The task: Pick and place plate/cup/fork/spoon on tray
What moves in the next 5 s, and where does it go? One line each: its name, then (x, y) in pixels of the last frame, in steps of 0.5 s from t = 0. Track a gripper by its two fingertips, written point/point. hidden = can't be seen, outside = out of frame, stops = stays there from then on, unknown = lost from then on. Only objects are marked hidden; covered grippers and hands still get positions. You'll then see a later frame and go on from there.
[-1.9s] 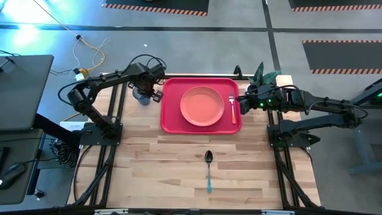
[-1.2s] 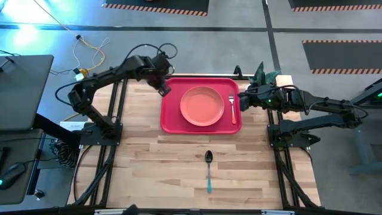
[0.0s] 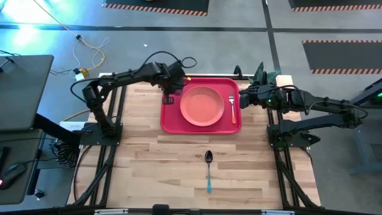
robot's left gripper: (173, 90)/(173, 90) (173, 93)/(173, 94) (172, 93)/(172, 94) (173, 94)/(173, 96) (172, 92)/(172, 95) (175, 86)/(175, 90) (169, 85)/(170, 89) (168, 93)/(169, 97) (161, 100)/(162, 104) (158, 101)/(159, 105) (158, 101)/(159, 105)
robot's right gripper: (240, 92)/(242, 91) (240, 93)/(242, 93) (240, 93)/(242, 93) (241, 93)/(242, 93) (241, 94)/(242, 93) (240, 94)/(242, 94) (238, 99)/(240, 99) (228, 101)/(228, 101) (219, 105)/(219, 104) (205, 124)/(206, 124) (209, 144)/(211, 143)

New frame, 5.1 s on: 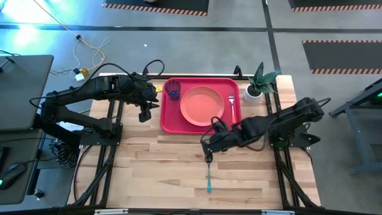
spoon with teal handle: (209, 171) (209, 171) (209, 171) (209, 171) (209, 171) (209, 169) (209, 167) (214, 148) (218, 129) (223, 111) (231, 103)
robot's right gripper: (210, 147)/(212, 147) (210, 155)/(212, 155) (210, 162)/(214, 162) (208, 166)/(212, 165) (207, 169)/(211, 168) (210, 169)/(210, 168) (208, 165)/(208, 165) (208, 150)/(208, 150) (212, 131)/(212, 131) (215, 108)/(215, 108) (227, 98)/(227, 98)

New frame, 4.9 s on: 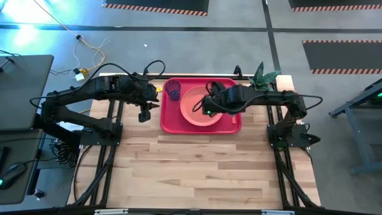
robot's left gripper: (159, 101)/(159, 105) (160, 96)/(161, 100) (159, 92)/(160, 96) (158, 85)/(159, 89) (156, 81)/(158, 85) stops
robot's right gripper: (222, 97)/(222, 97) (234, 101)/(234, 101) (230, 103)/(230, 103) (230, 100)/(230, 100) (227, 102)/(227, 102) (226, 104)/(226, 104) stops

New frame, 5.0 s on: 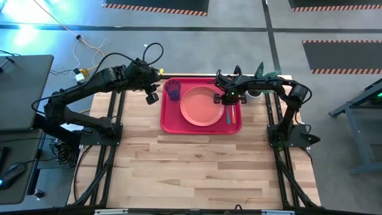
robot's left gripper: (158, 80)/(159, 84) (158, 80)/(159, 84) (161, 86)/(162, 89) (164, 99)/(165, 102) (152, 111)/(152, 114) (148, 116)/(148, 119) stops
robot's right gripper: (225, 105)/(227, 105) (226, 102)/(228, 102) (225, 95)/(227, 95) (211, 88)/(213, 87) (202, 96)/(203, 95) (200, 101)/(201, 100) (234, 89)/(234, 86) (272, 93)/(272, 91) (257, 106)/(257, 104) (241, 117)/(241, 115) (239, 120)/(239, 118)

